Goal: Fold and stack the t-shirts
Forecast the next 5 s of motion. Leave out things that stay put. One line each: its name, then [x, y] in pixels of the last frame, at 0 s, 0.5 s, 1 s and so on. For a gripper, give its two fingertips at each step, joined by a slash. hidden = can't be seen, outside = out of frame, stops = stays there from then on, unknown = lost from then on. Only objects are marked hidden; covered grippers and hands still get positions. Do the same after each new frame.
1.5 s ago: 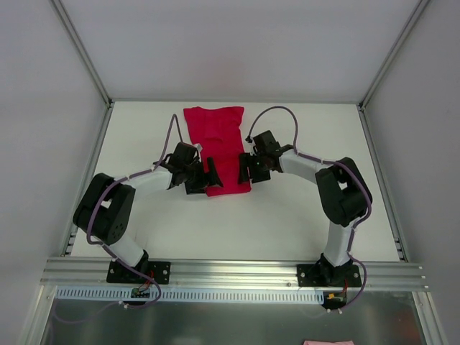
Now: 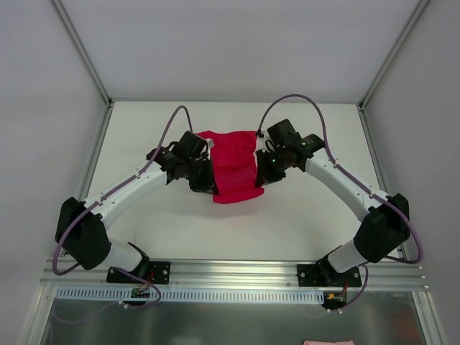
red t-shirt: [234, 165] [232, 161] [229, 156] [229, 156] [228, 154] [228, 154] [228, 154] [228, 154] [227, 151] [221, 146] [224, 146]
robot's left gripper: [217, 193]/[218, 193] [222, 184]/[222, 184] [217, 152]/[217, 152] [214, 152]/[214, 152] [203, 140]/[217, 136] [195, 120]/[214, 115] [231, 125]/[231, 125] [235, 150]/[235, 150] [223, 134]/[224, 134] [205, 133]/[205, 133] [216, 133]/[218, 132]
robot's right gripper: [257, 185]/[257, 185] [249, 161]/[249, 161] [249, 139]/[249, 139] [245, 140]/[245, 140] [235, 133]/[251, 132] [265, 113]/[285, 109] [291, 129]/[291, 129] [299, 144]/[299, 144] [319, 180]/[319, 180] [331, 198]/[331, 198] [330, 198]/[330, 198]

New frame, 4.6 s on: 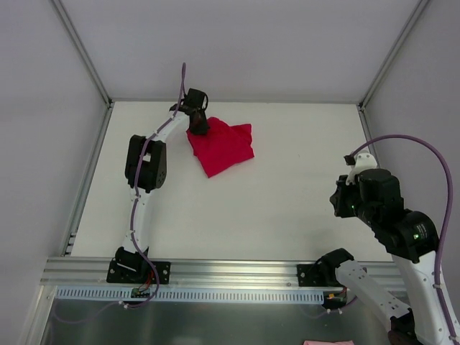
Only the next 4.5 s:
robot's left gripper: [205, 134]/[206, 134] [219, 132]/[221, 131] [231, 119]/[233, 119] [233, 132]/[235, 131] [230, 126]/[233, 125] [221, 121]/[224, 119] [231, 126]/[234, 125] [242, 151]/[245, 150] [222, 136]/[232, 133] [207, 135]/[226, 127]
robot's right gripper: [332, 198]/[332, 198] [329, 198]/[329, 198] [321, 196]/[321, 196] [324, 203]/[324, 203] [328, 212]/[328, 212] [324, 212]/[324, 212] [314, 200]/[314, 200] [308, 188]/[308, 188] [298, 188]/[313, 185] [294, 180]/[321, 178]

